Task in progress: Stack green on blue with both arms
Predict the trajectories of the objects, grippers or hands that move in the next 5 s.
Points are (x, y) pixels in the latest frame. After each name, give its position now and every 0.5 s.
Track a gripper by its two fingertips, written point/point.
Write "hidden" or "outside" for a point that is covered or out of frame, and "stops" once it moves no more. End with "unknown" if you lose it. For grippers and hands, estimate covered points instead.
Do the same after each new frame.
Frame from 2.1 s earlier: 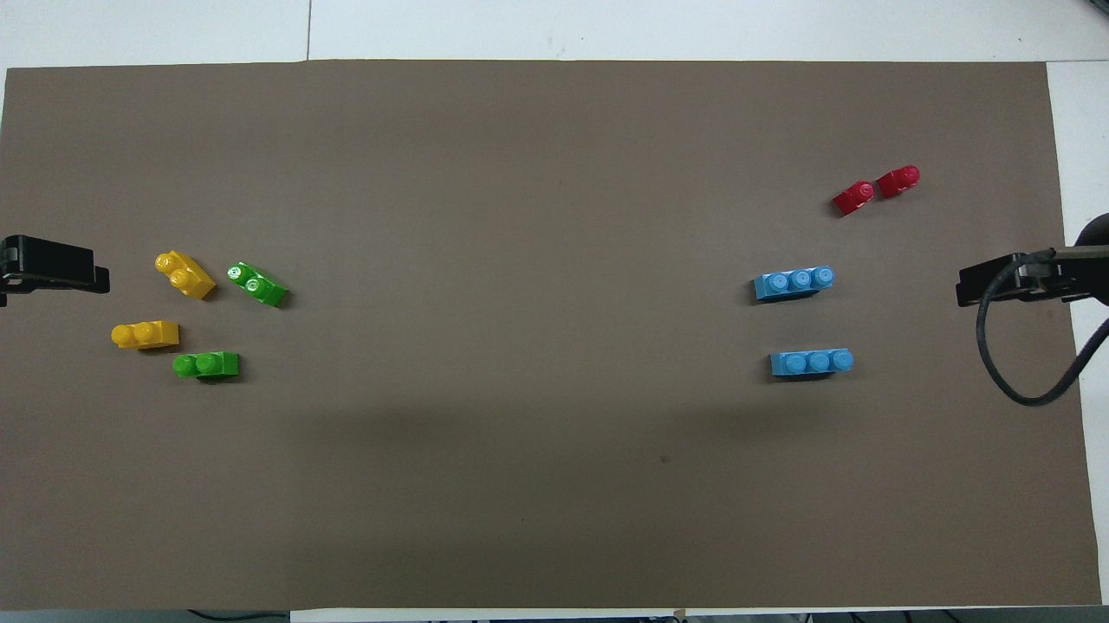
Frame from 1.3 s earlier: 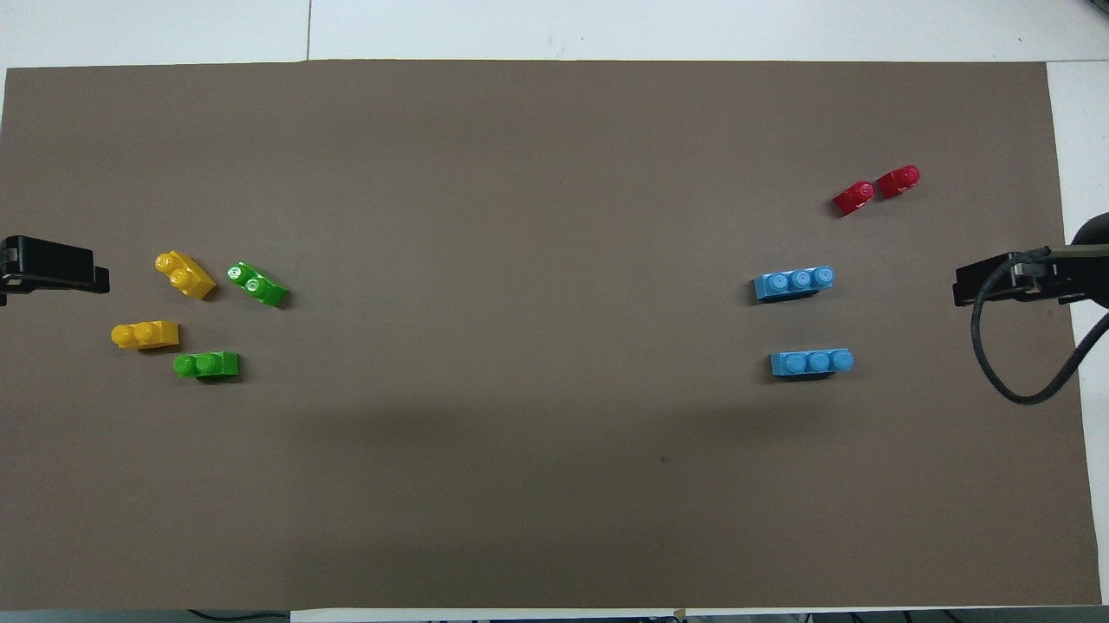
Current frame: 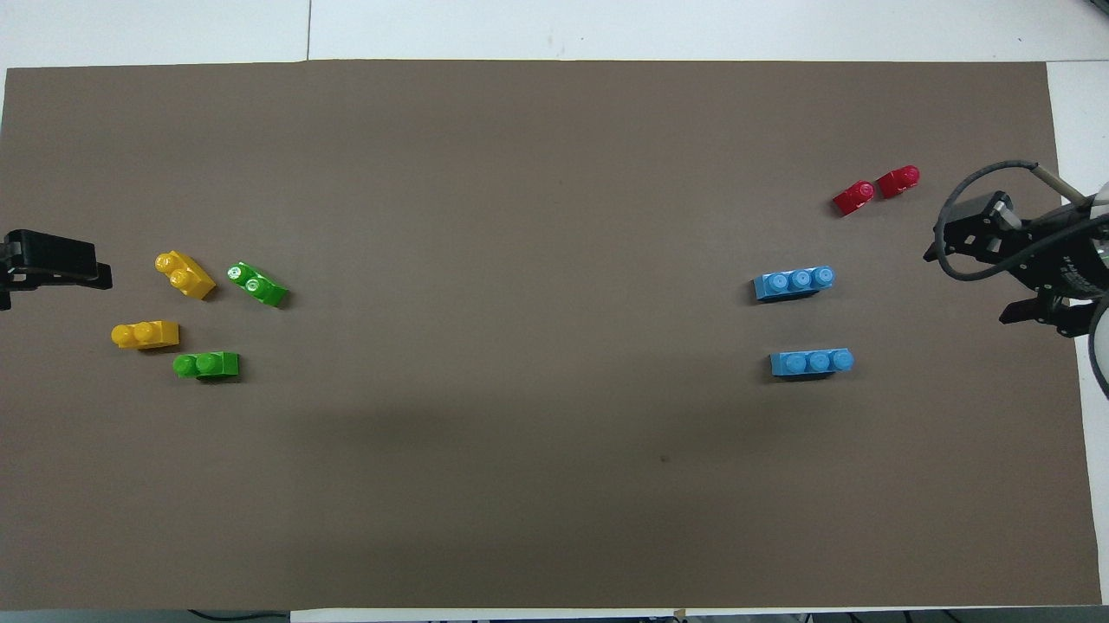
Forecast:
green toy brick: (258, 284) (258, 284) (258, 284) (258, 284) (258, 284) (258, 284) (258, 283) (258, 282) (255, 278) (254, 258) (274, 231)
blue toy brick: (794, 282) (794, 282) (794, 282) (794, 282) (794, 282) (794, 282) (794, 282) (794, 282) (794, 282) (779, 277) (719, 269)
robot's left gripper: (103, 273)/(8, 295) (145, 272)/(66, 312) (197, 272)/(147, 329) (242, 262)/(206, 319) (244, 253)/(211, 309) (256, 247)/(227, 300) (251, 251)/(224, 299) (249, 262)/(235, 287) (246, 261)/(236, 281) (237, 241)/(226, 263) (252, 218)/(248, 243)
robot's right gripper: (1000, 312)/(931, 253) (952, 314)/(910, 244) (891, 289)/(869, 218) (867, 287)/(849, 220) (852, 297)/(833, 235) (837, 305)/(819, 245) (829, 308)/(812, 250) (821, 308)/(807, 251) (814, 301)/(803, 261) (801, 283)/(795, 262) (733, 277)/(727, 253)

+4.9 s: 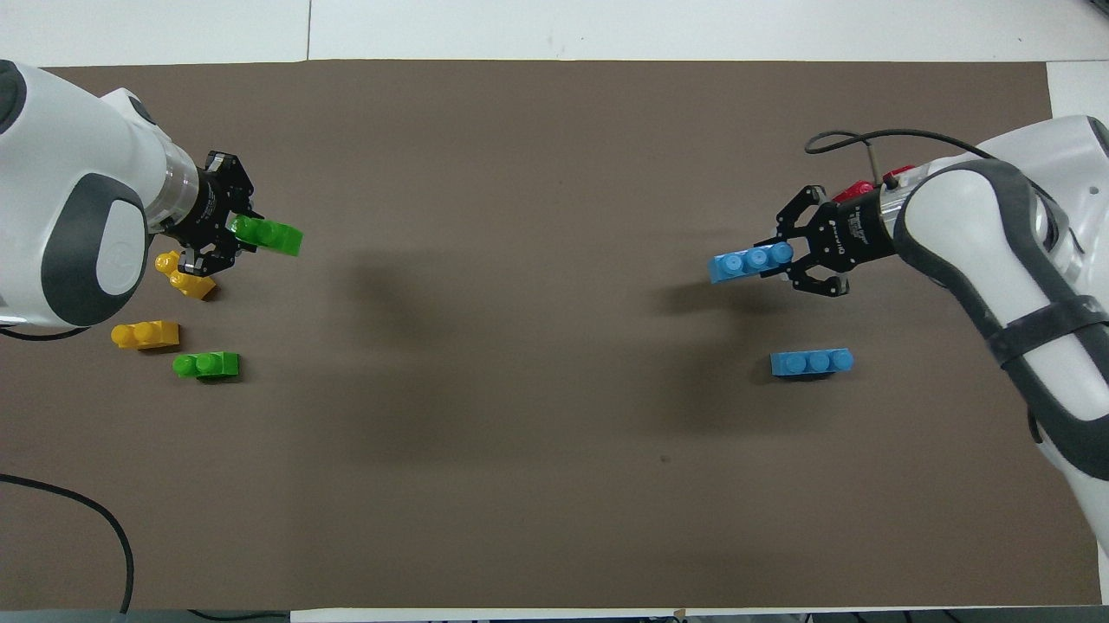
green toy brick: (269, 234) (292, 222) (347, 232) (418, 255) (474, 298) (508, 326) (515, 332) (516, 336) stops
blue toy brick: (750, 263) (616, 289) (539, 318) (539, 331) stops
robot's left gripper: (251, 220)/(245, 245) (272, 212)/(272, 239) (323, 224)/(327, 250) (394, 242)/(399, 269) (460, 286)/(465, 311) (486, 318)/(489, 343) (495, 319)/(498, 343) (495, 326)/(497, 349) (501, 321)/(503, 344) (500, 314)/(502, 350) (479, 288)/(477, 353)
robot's right gripper: (767, 271)/(761, 248) (632, 300)/(627, 275) (558, 332)/(557, 308) (557, 343)/(557, 320) (546, 347)/(546, 324) (553, 349)/(553, 327) (553, 349)/(553, 326) (553, 348)/(553, 326) (553, 349)/(553, 326) (553, 348)/(553, 326) (559, 362)/(560, 309)

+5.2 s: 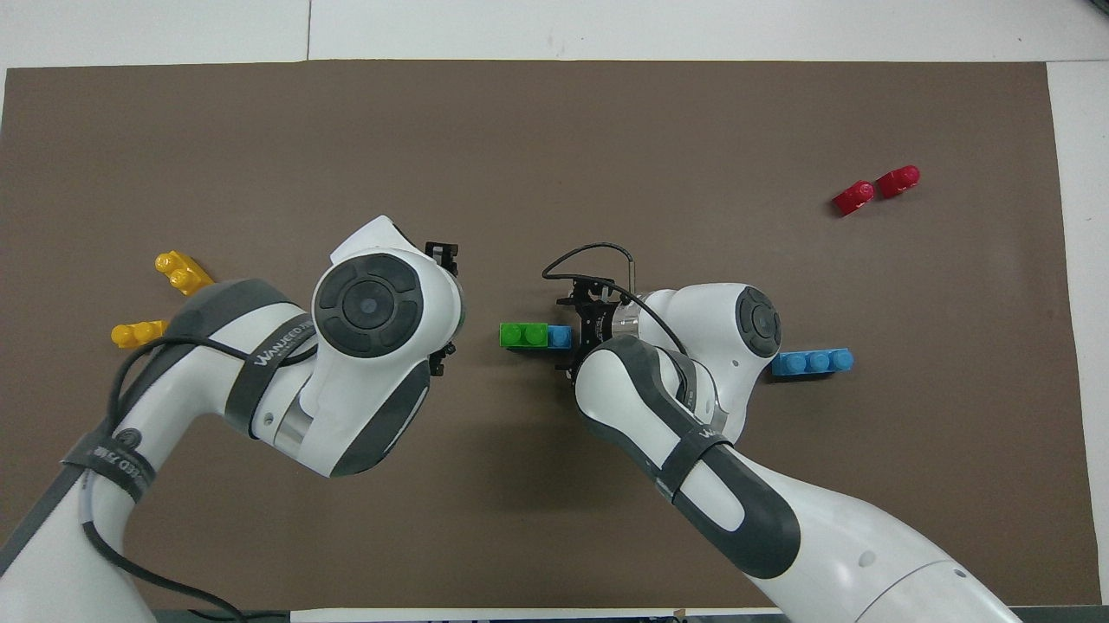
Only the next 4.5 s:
robot's left gripper: (446, 271)/(439, 340) (368, 247)/(343, 317) (254, 253)/(203, 318) (143, 271)/(62, 313) (106, 268)/(13, 295) (94, 253)/outside (108, 258)/(11, 270) (123, 271)/(27, 280) (113, 273)/(16, 284) unknown
robot's right gripper: (562, 364)/(563, 304) (582, 342)/(585, 281) (638, 323)/(636, 258) (752, 310)/(721, 248) (848, 290)/(787, 247) (932, 289)/(850, 269) (995, 284)/(907, 277) (1027, 283)/(934, 278) (1045, 284)/(949, 279) unknown

